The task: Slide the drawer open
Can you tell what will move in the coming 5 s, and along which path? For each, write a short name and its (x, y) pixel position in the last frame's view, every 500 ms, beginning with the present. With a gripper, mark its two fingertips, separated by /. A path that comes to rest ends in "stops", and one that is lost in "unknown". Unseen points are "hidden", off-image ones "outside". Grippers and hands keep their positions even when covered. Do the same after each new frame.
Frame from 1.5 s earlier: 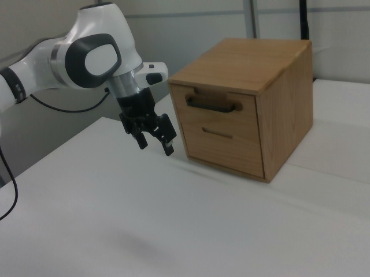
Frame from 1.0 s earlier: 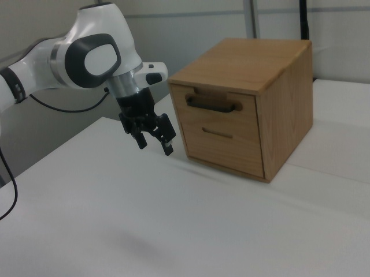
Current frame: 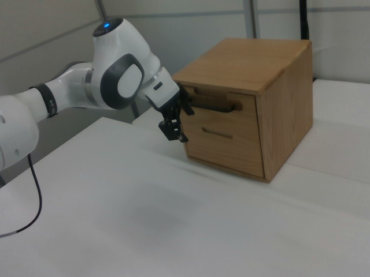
wooden drawer with black handle: (216, 112) (216, 112) (216, 112) (216, 112) (215, 113) (210, 117) (202, 126) (196, 133) (193, 138) (190, 143) (189, 145)
gripper: (186, 140)/(191, 115) (196, 132)/(204, 106) (199, 121)/(204, 99) (209, 121)/(211, 109) (210, 115)/(210, 112) (200, 121)/(201, 119) (185, 132)/(185, 130) (174, 145)/(174, 142) (164, 154)/(165, 151) (157, 161)/(158, 158) (155, 166)/(158, 161)

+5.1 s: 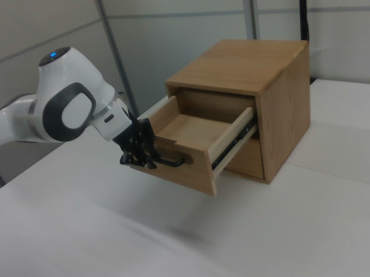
gripper: (155, 167)/(158, 159) (148, 166)/(155, 142) (142, 163)/(133, 143) (139, 168)/(115, 160) (138, 167)/(109, 163) (144, 163)/(115, 158) (141, 161)/(112, 156) stops

